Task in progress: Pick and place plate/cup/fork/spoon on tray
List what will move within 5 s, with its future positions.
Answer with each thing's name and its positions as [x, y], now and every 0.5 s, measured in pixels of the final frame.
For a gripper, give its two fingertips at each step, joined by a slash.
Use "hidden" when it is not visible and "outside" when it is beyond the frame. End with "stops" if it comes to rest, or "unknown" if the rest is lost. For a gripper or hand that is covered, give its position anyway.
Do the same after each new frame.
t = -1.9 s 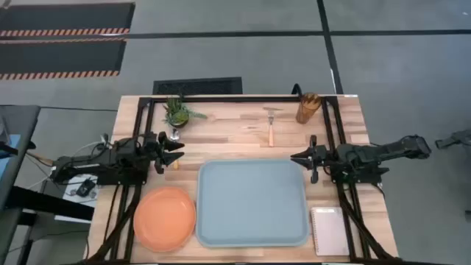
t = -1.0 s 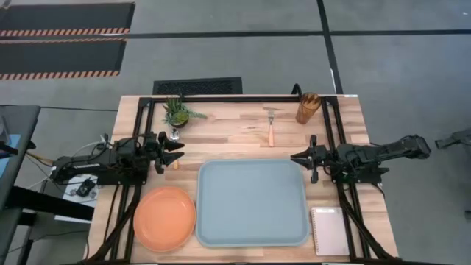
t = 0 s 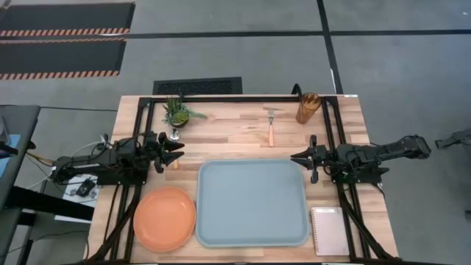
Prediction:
robot's left gripper: [185, 146]/[184, 153] [178, 131]/[176, 133] [159, 109]/[155, 110] [172, 100]/[170, 100] [179, 95]/[184, 96] [185, 98]/[192, 100] [187, 100]/[193, 102] [186, 100]/[193, 102] [185, 100]/[193, 102] [184, 99]/[192, 101] [206, 102]/[212, 106]
robot's right gripper: [291, 159]/[291, 156] [291, 159]/[291, 156] [309, 131]/[308, 129] [330, 103]/[330, 101] [321, 93]/[328, 93] [317, 98]/[327, 100] [316, 99]/[325, 101] [317, 104]/[326, 105] [316, 108]/[322, 109] [317, 109]/[318, 109] [309, 105]/[309, 105]

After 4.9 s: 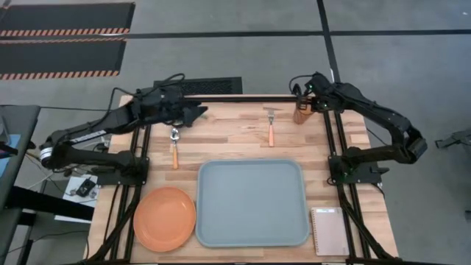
amber plastic cup: [305, 108] [288, 109] [276, 111] [266, 111] [261, 112] [258, 113] [257, 114] [258, 116] [258, 125] [256, 133] [254, 152]
robot's left gripper: [202, 102]/[208, 107] [222, 111]/[228, 113] [228, 107]/[236, 109] [238, 100]/[244, 110] [242, 99]/[249, 110] [240, 100]/[248, 111] [242, 106]/[246, 109] [244, 110]/[244, 110] [247, 114]/[247, 114] [247, 122]/[247, 122] [249, 141]/[249, 141]
robot's right gripper: [312, 107]/[312, 107] [295, 103]/[296, 103] [281, 109]/[281, 109] [270, 101]/[270, 100] [265, 99]/[265, 99] [256, 101]/[256, 101] [255, 102]/[255, 101] [253, 103]/[254, 101] [258, 99]/[263, 94] [290, 90]/[297, 83] [309, 96]/[314, 91]

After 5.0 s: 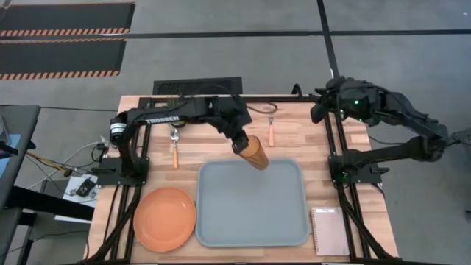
amber plastic cup: [254, 152] [259, 157] [264, 161] [264, 162] [266, 162] [269, 162] [269, 162] [269, 162] [269, 162] [270, 162] [274, 160]
robot's left gripper: [249, 141]/[249, 141] [258, 154]/[258, 154] [259, 152]/[259, 152] [259, 151]/[260, 152] [262, 150]/[263, 153] [262, 145]/[266, 155] [224, 139]/[226, 150] [183, 160]/[187, 170] [168, 178]/[170, 189] [168, 183]/[169, 189] [165, 186]/[165, 186]
robot's right gripper: [309, 96]/[314, 91] [311, 105]/[316, 101] [312, 106]/[317, 102] [312, 106]/[317, 102] [312, 106]/[317, 102] [311, 106]/[316, 102] [310, 110]/[315, 106] stops

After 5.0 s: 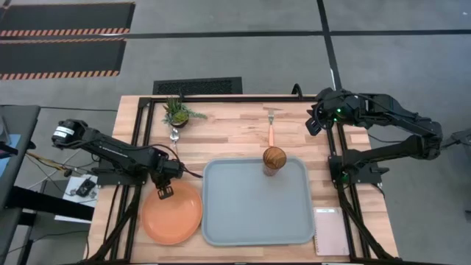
orange plate: [171, 212] [174, 208] [200, 195] [223, 192] [247, 196] [265, 200] [275, 205] stops
robot's left gripper: [165, 186]/[165, 186] [161, 186]/[161, 186] [172, 180]/[172, 180] [197, 182]/[197, 182] [220, 189]/[220, 189] [233, 202]/[233, 202] [244, 205]/[244, 205] stops

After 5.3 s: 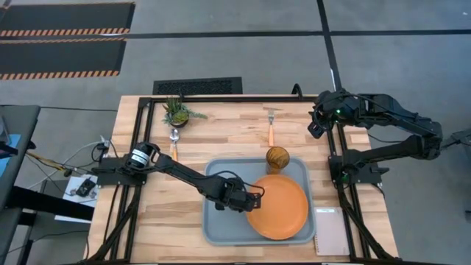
robot's left gripper: [248, 205]/[248, 205] [248, 205]/[248, 205] [249, 205]/[251, 205] [252, 201]/[260, 201] [251, 200]/[261, 200] [238, 184]/[249, 184] [206, 136]/[216, 137] [172, 113]/[183, 115] [162, 115]/[173, 117] [166, 118]/[176, 119] [166, 117]/[177, 118]
robot's right gripper: [309, 113]/[313, 108] [309, 113]/[313, 108] [309, 113]/[313, 108] [309, 113]/[313, 108] [309, 113]/[313, 108] [309, 113]/[313, 108] [284, 113]/[289, 109] [269, 118]/[278, 115] [264, 131]/[272, 127] [266, 132]/[275, 129] [271, 132]/[272, 131]

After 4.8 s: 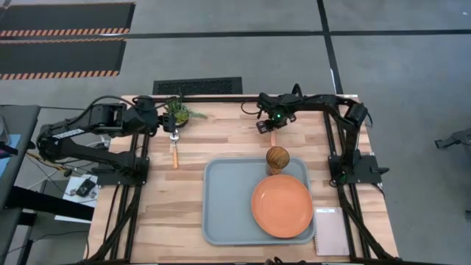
fork with orange handle: [272, 129] [273, 129] [268, 115] [260, 117] [258, 119] [258, 120] [257, 120] [256, 120] [255, 121] [252, 128] [247, 145]
robot's left gripper: [166, 118]/[176, 118] [167, 114]/[178, 115] [189, 115]/[198, 114] [228, 117]/[233, 115] [238, 106]/[243, 105] [244, 102]/[250, 101] [245, 102]/[248, 102] [243, 100]/[248, 100] [245, 100]/[246, 100] stops
robot's right gripper: [268, 132]/[274, 130] [270, 131]/[270, 130] [266, 112]/[267, 112] [258, 118]/[258, 118] [255, 122]/[256, 121] [256, 121]/[257, 120] [255, 120]/[256, 120] [254, 123]/[254, 122] [253, 123]/[253, 122] [252, 122]/[253, 122] [254, 118]/[259, 113]

